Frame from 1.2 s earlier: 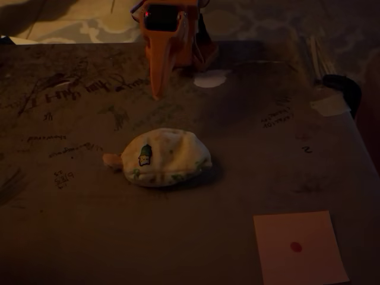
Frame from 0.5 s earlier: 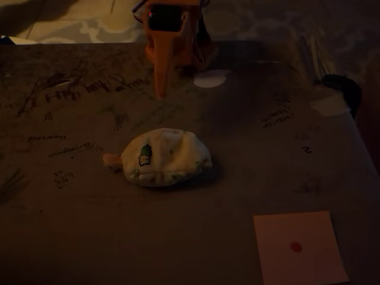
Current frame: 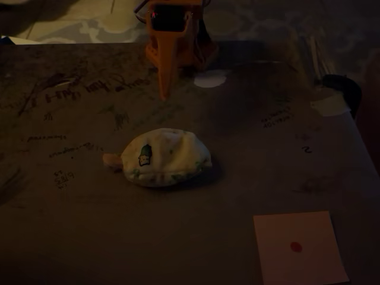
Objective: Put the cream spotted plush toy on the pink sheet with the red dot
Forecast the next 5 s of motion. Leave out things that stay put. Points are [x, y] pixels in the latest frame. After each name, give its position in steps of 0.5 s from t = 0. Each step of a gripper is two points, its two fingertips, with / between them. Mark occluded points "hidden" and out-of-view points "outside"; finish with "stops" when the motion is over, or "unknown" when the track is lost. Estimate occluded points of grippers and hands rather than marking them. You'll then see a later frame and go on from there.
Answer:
cream spotted plush toy: [163, 158] [163, 158] [163, 158] [157, 161] [152, 163] hidden hidden hidden hidden hidden [321, 208]
orange robot gripper: [164, 97]/[164, 100] [172, 99]/[172, 101] outside outside [137, 154]/[162, 154] outside outside outside outside outside outside

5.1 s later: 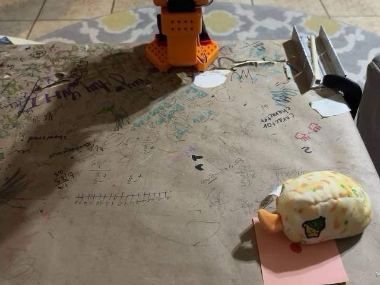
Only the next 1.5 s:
orange robot gripper: outside [182, 97]/[182, 100] [173, 99]/[173, 102] [170, 99]/[170, 102]

